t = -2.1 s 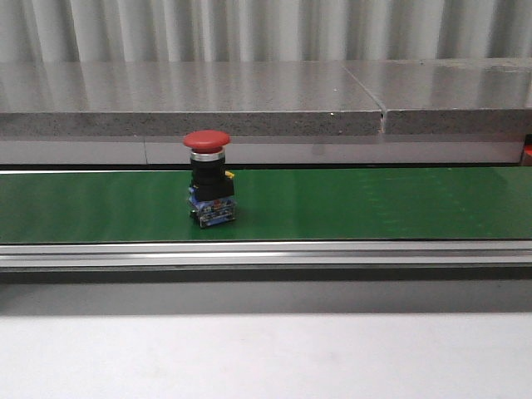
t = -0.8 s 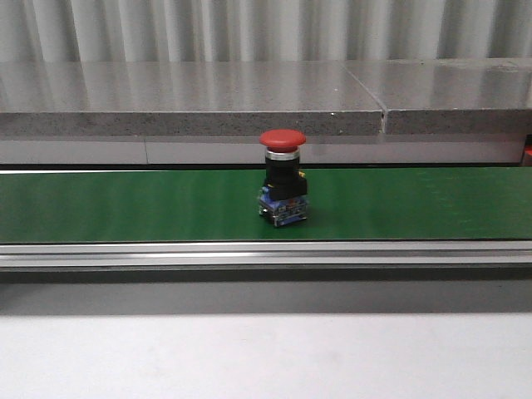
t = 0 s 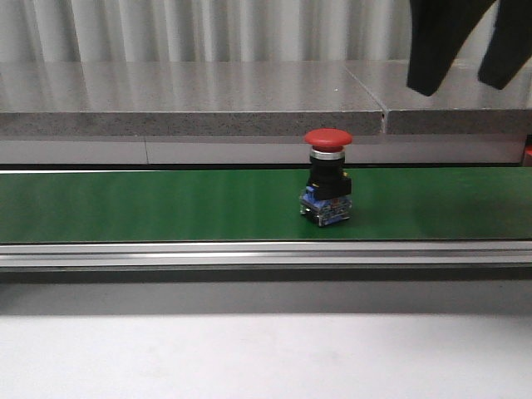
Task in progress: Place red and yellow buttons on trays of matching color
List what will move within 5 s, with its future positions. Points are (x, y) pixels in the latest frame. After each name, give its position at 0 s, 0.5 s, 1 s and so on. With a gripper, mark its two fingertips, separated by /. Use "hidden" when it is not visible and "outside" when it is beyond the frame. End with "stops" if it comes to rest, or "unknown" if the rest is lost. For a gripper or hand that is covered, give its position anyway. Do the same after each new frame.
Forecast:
red push button: (327, 176) (356, 176) (385, 160) (431, 117) (530, 35) hidden hidden hidden hidden hidden hidden
robot's right gripper: (440, 88)/(498, 87) (381, 149)/(423, 148) (381, 167)/(400, 163) (419, 112)/(441, 112) outside outside outside outside outside outside outside

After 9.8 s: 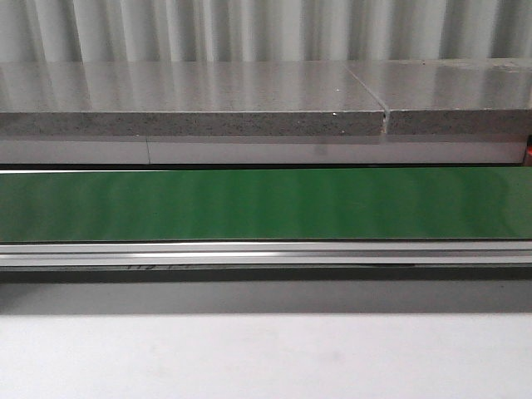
yellow push button: hidden hidden hidden hidden hidden hidden hidden (0, 181) (8, 179) (30, 177) (56, 177)

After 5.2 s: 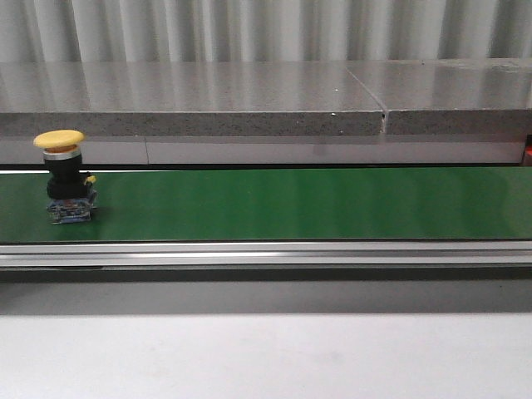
yellow push button: (66, 176) (95, 176) (124, 175) (153, 175) (183, 175) (210, 175) (238, 175) (266, 175) (292, 174) (317, 174) (344, 174)
red push button: hidden hidden hidden hidden hidden hidden (0, 170) (13, 170) (35, 169) (58, 169) (84, 168)
robot's right gripper: outside outside outside outside outside outside outside outside (512, 12)/outside (383, 95)/(442, 94) (338, 158)/(390, 154)

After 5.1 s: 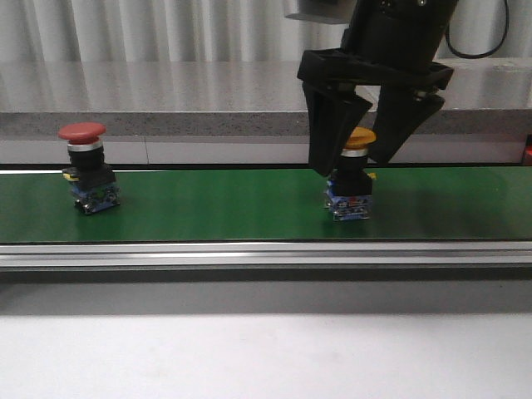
yellow push button: (350, 174) (357, 149) hidden hidden hidden hidden hidden hidden hidden hidden hidden
red push button: (89, 168) (115, 168) (141, 168) (168, 167) (195, 167) (222, 167) (249, 166) (273, 166) (299, 165) (328, 165) (355, 165)
robot's right gripper: (338, 165)/(385, 160) (346, 140)/(374, 139) (479, 58)/(513, 61) outside outside outside outside outside outside outside outside

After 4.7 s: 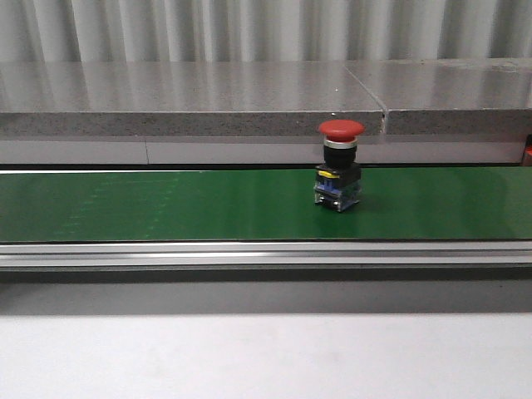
red push button: (339, 165) (365, 165) (392, 165) (419, 165) hidden hidden hidden hidden hidden hidden hidden
robot's right gripper: outside outside (520, 2)/outside (430, 109)/(484, 112) (427, 154)/(454, 152) (453, 122)/(484, 123) outside outside outside outside outside

